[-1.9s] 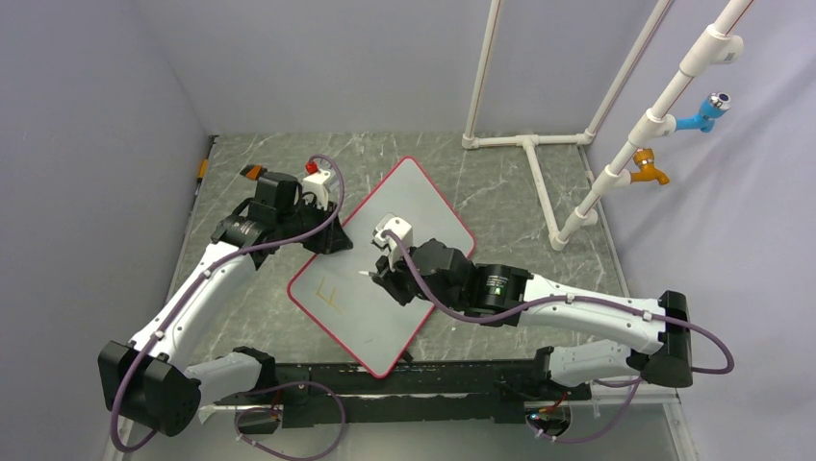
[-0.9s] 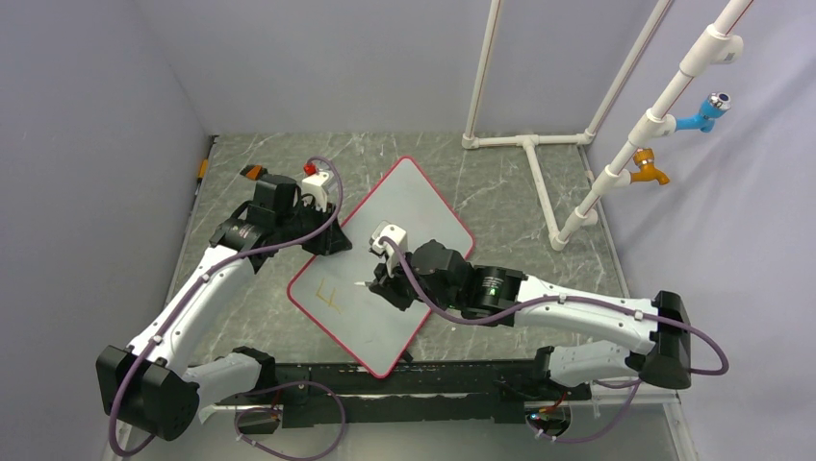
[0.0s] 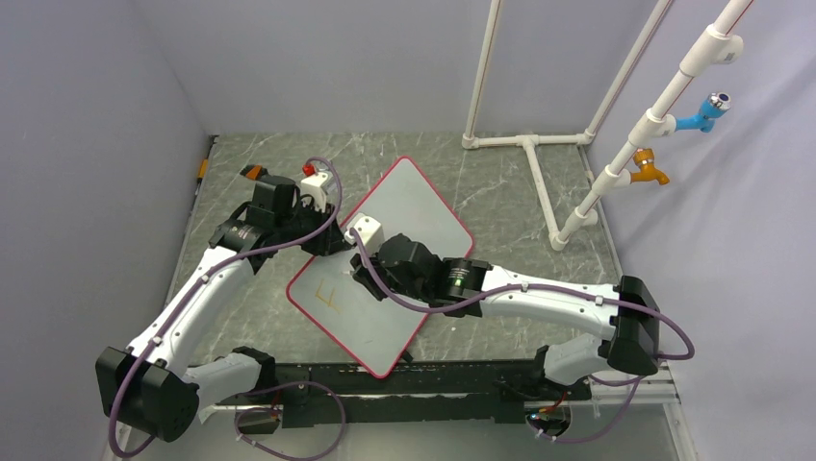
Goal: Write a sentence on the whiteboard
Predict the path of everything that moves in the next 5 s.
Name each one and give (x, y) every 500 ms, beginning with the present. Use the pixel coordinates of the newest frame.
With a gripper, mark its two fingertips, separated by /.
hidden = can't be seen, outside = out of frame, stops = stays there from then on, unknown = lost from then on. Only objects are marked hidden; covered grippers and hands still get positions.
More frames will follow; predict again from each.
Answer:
robot's right gripper: (355, 275)/(358, 272) (350, 283)/(353, 279) (356, 290)/(359, 287) (360, 280)/(362, 277) (353, 274)/(356, 271) (357, 277)/(360, 274) (362, 280)/(365, 276) (371, 279)/(374, 276) (361, 265)/(364, 262) stops

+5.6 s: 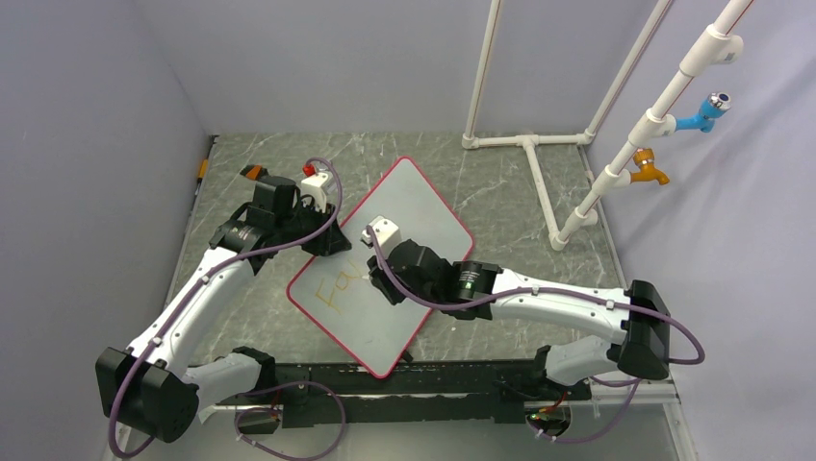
white marker pen: (379, 278) (367, 266) (358, 261) (362, 259) (366, 258) (379, 254) (378, 263) (376, 264) (375, 259) (376, 251) (378, 246)
robot's right gripper: (374, 279)/(377, 276) (361, 266)/(364, 263) (348, 261)/(352, 258) (352, 258)/(355, 255) (357, 258)/(360, 255) (377, 253)/(380, 251) (371, 263)/(375, 260) (369, 264)/(372, 261) (371, 258)/(374, 255) (372, 249)/(375, 246) (373, 244)/(376, 242)

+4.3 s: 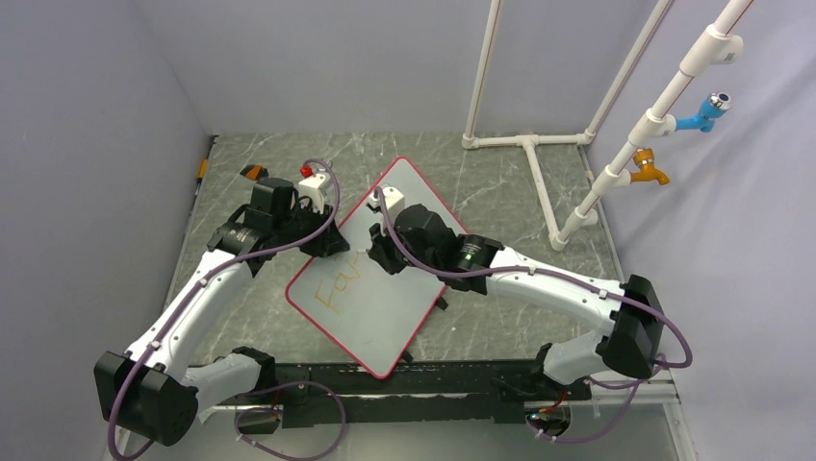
white marker pen: (375, 253) (378, 247) (374, 245) (369, 245) (369, 247) (375, 256) (381, 263) (386, 265) (388, 257) (386, 234) (383, 217)
robot's right gripper: (371, 252)/(374, 250) (375, 247)/(378, 244) (366, 240)/(369, 238) (363, 242)/(366, 239) (365, 247)/(368, 244) (371, 256)/(374, 254) (377, 262)/(380, 260) (382, 265)/(385, 262) (386, 261)/(389, 259) (379, 229)/(383, 226) (378, 214)/(382, 212)

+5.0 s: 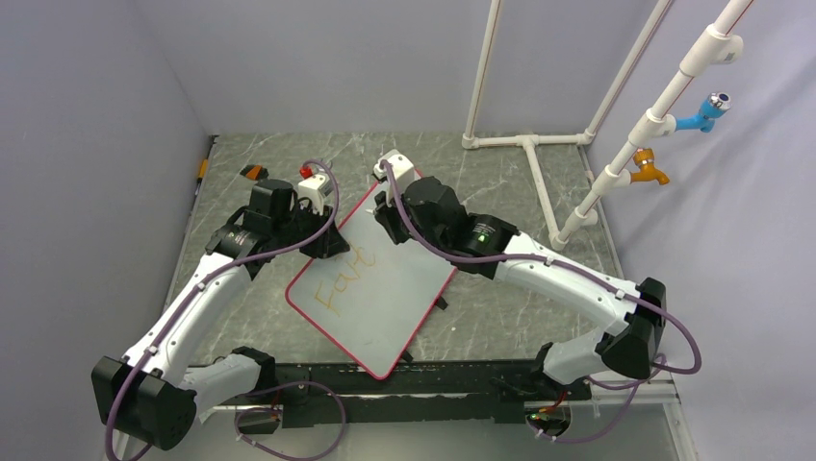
white marker pen: (383, 215) (379, 224) (377, 228) (377, 228) (386, 240) (392, 250) (390, 245) (388, 240) stops
robot's right gripper: (378, 215)/(381, 212) (373, 223)/(376, 221) (373, 227)/(376, 224) (372, 229)/(375, 226) (380, 241)/(383, 238) (387, 251)/(390, 249) (385, 249)/(388, 247) (378, 239)/(381, 237) (376, 232)/(379, 229) (378, 230)/(381, 228) (384, 235)/(387, 232)

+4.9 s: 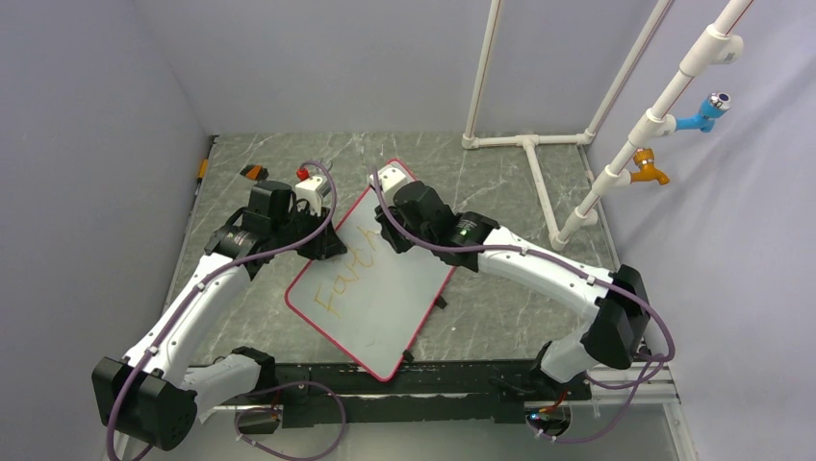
red-framed whiteboard: (380, 269) (381, 268) (381, 267) (380, 266) (374, 258) (371, 251) stops
white marker pen: (390, 236) (400, 242) (415, 245) (424, 248) (422, 249) (404, 262) (380, 290) (366, 307) (365, 313) stops
robot's left gripper: (339, 246)/(345, 248) (340, 246)/(345, 248) (340, 244)/(345, 246) (340, 244)/(345, 246) (333, 240)/(339, 241) (327, 234)/(333, 235) stops
robot's right gripper: (383, 234)/(386, 232) (389, 242)/(392, 239) (410, 235)/(413, 233) (419, 250)/(422, 248) (415, 246)/(418, 244) (400, 258)/(402, 255) (371, 296)/(373, 292) (361, 307)/(363, 304) (358, 315)/(360, 311) (361, 323)/(363, 319) (366, 318)/(367, 314)

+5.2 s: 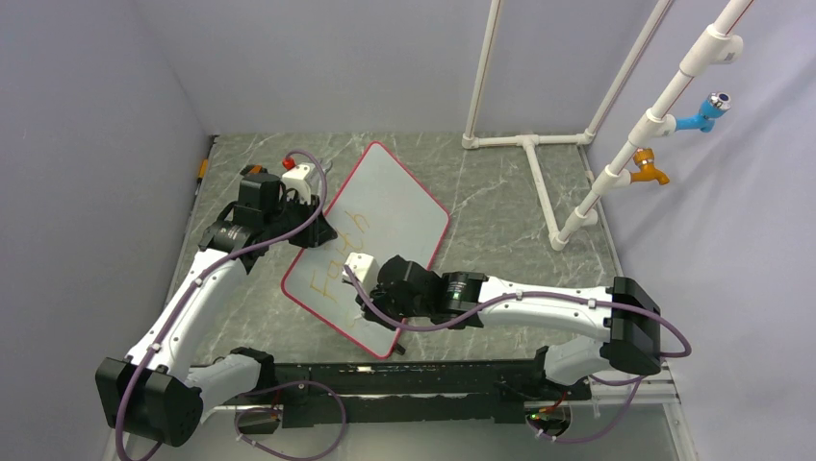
white marker pen: (372, 313) (365, 307) (365, 307) (371, 313) (378, 320) (382, 327) (376, 329) (371, 324) (370, 314) stops
robot's right gripper: (366, 314)/(368, 311) (359, 307)/(360, 303) (359, 307)/(361, 304) (365, 312)/(367, 308) (372, 321)/(373, 317) (378, 331)/(380, 327) (372, 334)/(374, 330) (364, 332)/(366, 328) (363, 312)/(366, 308) stops

